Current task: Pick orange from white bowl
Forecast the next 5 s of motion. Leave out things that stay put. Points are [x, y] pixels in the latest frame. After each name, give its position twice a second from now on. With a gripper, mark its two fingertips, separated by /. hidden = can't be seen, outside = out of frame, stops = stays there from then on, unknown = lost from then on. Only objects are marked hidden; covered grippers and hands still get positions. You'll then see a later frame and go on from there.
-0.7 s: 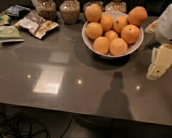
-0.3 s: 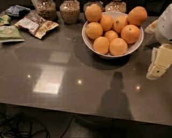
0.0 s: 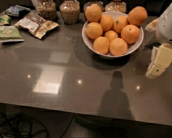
robot gripper: [146, 29]/[148, 76] [137, 15]/[142, 62] [128, 2]/[138, 47] [131, 0]/[138, 45] [130, 0]/[140, 42] [127, 0]/[142, 38] [127, 2]/[143, 30] [128, 4]/[144, 23] [129, 4]/[146, 23] [129, 5]/[147, 23] [127, 7]/[145, 24]

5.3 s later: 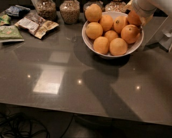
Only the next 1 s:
robot gripper: [125, 8]/[143, 25] [125, 9]/[142, 25] [127, 12]/[142, 25]

